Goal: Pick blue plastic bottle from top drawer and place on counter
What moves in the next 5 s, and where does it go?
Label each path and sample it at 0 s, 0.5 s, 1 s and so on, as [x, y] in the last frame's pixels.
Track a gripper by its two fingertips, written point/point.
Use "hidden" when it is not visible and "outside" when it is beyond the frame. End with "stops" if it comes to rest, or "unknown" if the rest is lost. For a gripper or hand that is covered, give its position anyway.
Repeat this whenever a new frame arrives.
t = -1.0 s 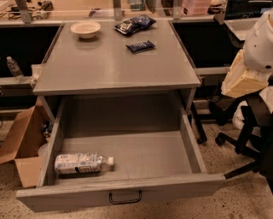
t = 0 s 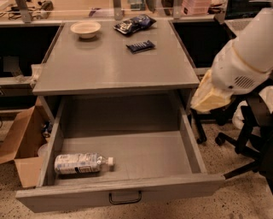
plastic bottle with blue-white label: [83, 163] [83, 163] [83, 163] [83, 163] [83, 163] [83, 163] [83, 163] [83, 163] [83, 163] [83, 153] [86, 139]
robot gripper with yellow fingers: [193, 109]/[192, 104] [151, 134]/[151, 119] [134, 157]/[136, 112] [134, 163]/[137, 107] [122, 164]/[130, 113] [109, 165]/[120, 119] [99, 163]/[112, 122] [91, 172]/[103, 131] [87, 176]/[97, 142] [88, 164]/[93, 145] [93, 151]/[98, 131]

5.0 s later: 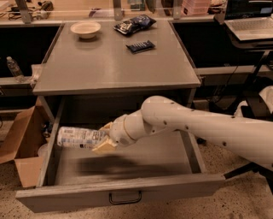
plastic bottle with blue-white label: [86, 139] [98, 124] [99, 117] [92, 86] [85, 71] [101, 62] [123, 52] [133, 54] [141, 60] stops
robot gripper with yellow fingers: [93, 151]/[98, 131] [105, 137]/[109, 117] [105, 130]/[109, 110] [99, 99]/[104, 78] [93, 86]/[100, 65] [107, 77]/[114, 58] [125, 67]/[133, 50] [133, 66]/[140, 51] [140, 70]/[145, 55] [140, 71]/[146, 54] [139, 73]/[148, 51]

